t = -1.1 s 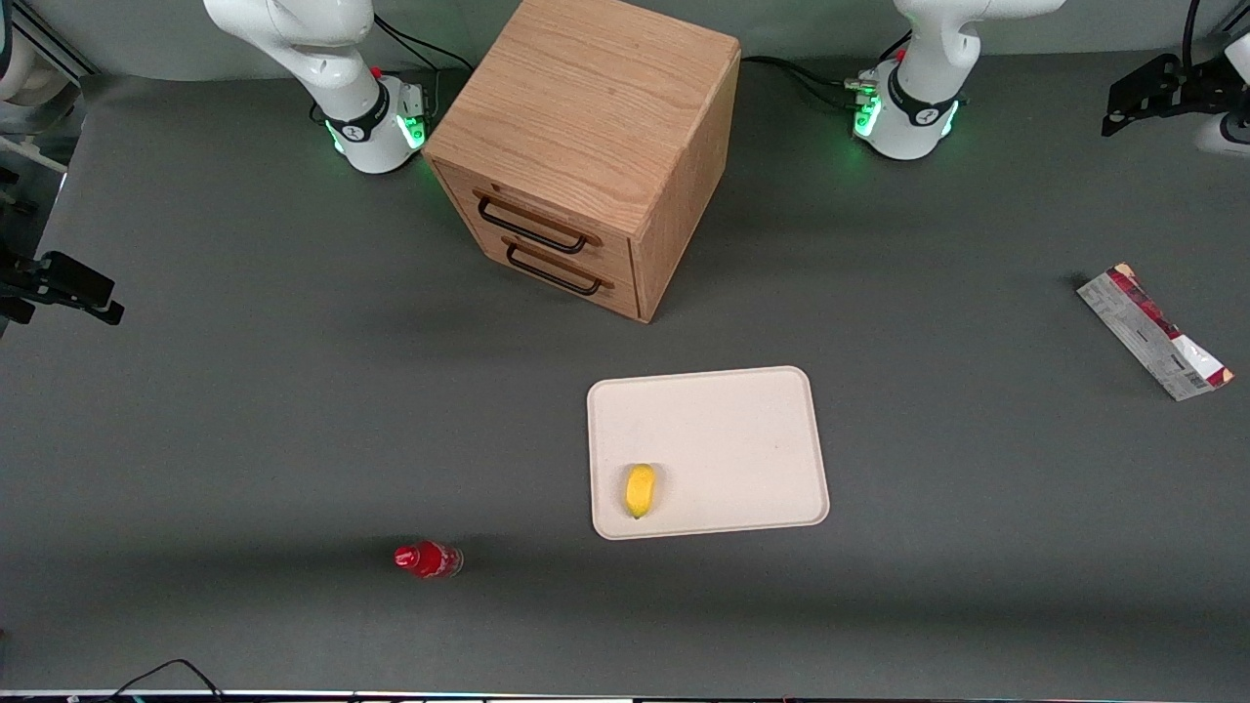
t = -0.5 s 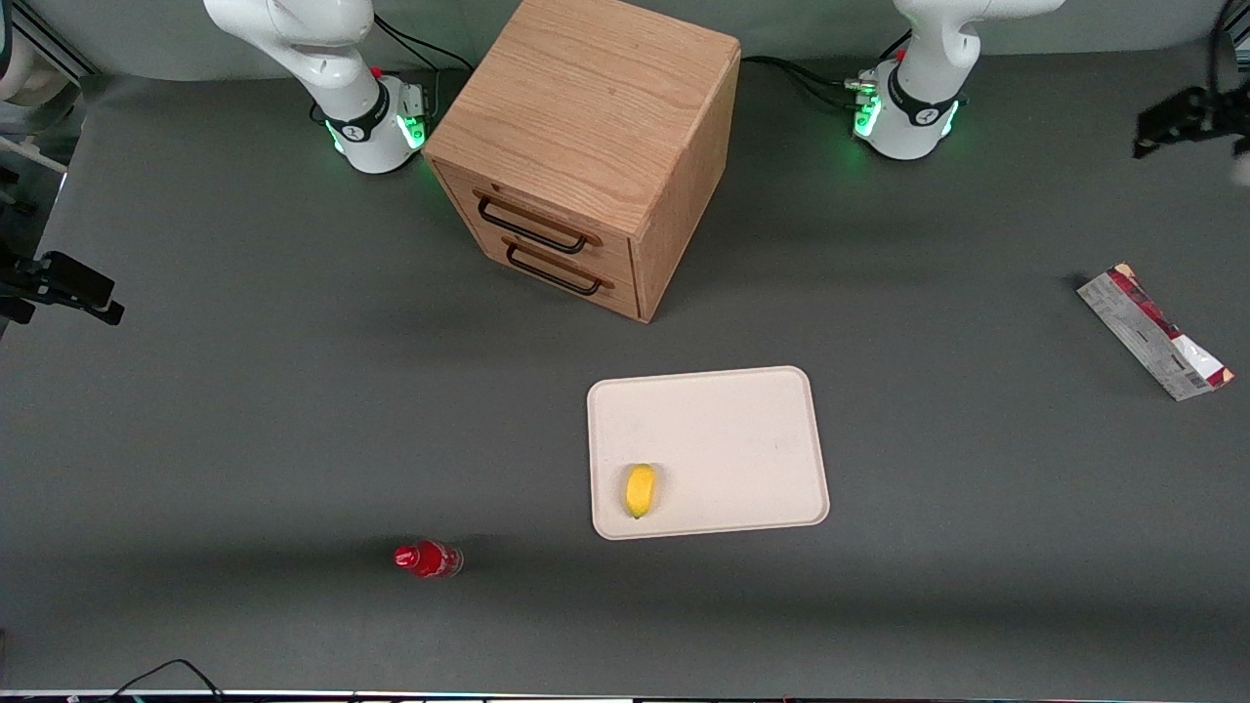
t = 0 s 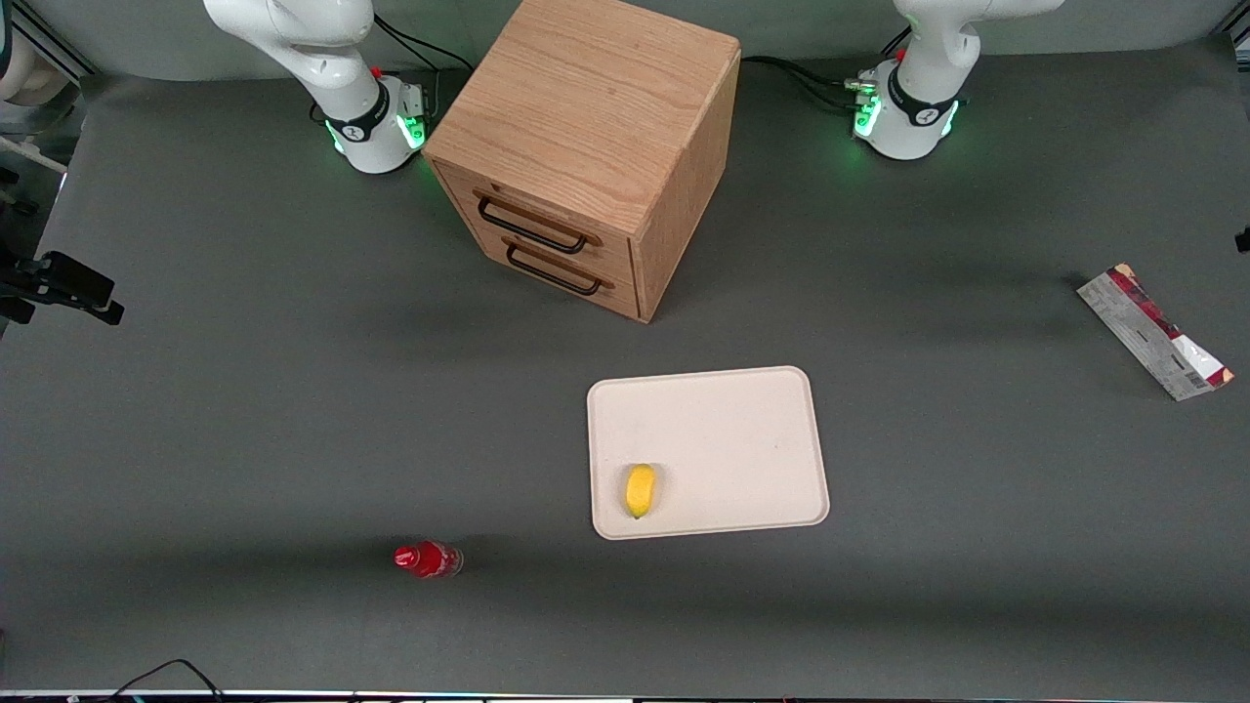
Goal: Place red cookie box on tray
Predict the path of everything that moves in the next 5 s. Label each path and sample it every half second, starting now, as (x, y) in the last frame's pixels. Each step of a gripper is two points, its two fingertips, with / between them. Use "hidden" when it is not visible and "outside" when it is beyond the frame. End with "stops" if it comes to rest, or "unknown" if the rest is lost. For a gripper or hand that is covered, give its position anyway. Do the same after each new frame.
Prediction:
red cookie box: (1154, 332) (1154, 332) (1159, 331) (1171, 330) (1182, 328) (1219, 308) (1047, 314) (863, 383) (794, 428) (784, 436) (780, 439)
gripper: (1243, 241)/outside (1199, 310)/outside (1156, 324)/(1212, 305) (1142, 340)/(1173, 330) (1167, 333)/(1170, 333) outside (1067, 318)/(1071, 318) (845, 389)/(848, 389) (787, 438)/(796, 434) (819, 424)/(873, 399) (1004, 289)/(1078, 280)

